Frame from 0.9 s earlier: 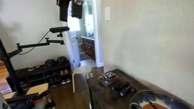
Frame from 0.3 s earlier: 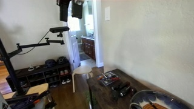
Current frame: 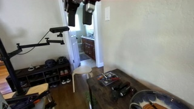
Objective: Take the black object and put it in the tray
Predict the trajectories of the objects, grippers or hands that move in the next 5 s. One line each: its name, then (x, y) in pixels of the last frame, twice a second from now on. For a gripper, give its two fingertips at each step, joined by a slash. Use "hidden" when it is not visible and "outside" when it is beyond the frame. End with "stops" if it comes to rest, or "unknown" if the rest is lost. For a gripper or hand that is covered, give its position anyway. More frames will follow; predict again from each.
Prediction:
gripper: (88, 25)/(73, 27) (107, 50)/(90, 48) (107, 55)/(92, 53) (108, 56)/(92, 54) (117, 65)/(102, 63) (119, 74)/(105, 71) (119, 76)/(105, 73) (119, 86)/(105, 82) (120, 92)/(106, 89) (120, 92)/(106, 89) (120, 96)/(106, 92)

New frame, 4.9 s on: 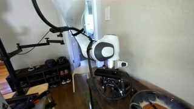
small black object: (115, 96) (115, 96) (115, 96) (115, 95) (116, 94) (122, 90) (131, 91) (140, 98) (144, 102) (144, 105) (145, 107)
gripper: (119, 95)/(106, 92) (121, 97)/(108, 94) (121, 99)/(111, 97) (120, 99)/(114, 97) (119, 97)/(113, 95) (126, 92)/(119, 91) (138, 95)/(130, 93) (148, 101)/(139, 99) (151, 104)/(143, 102) (155, 105)/(142, 102) (153, 99)/(135, 95)

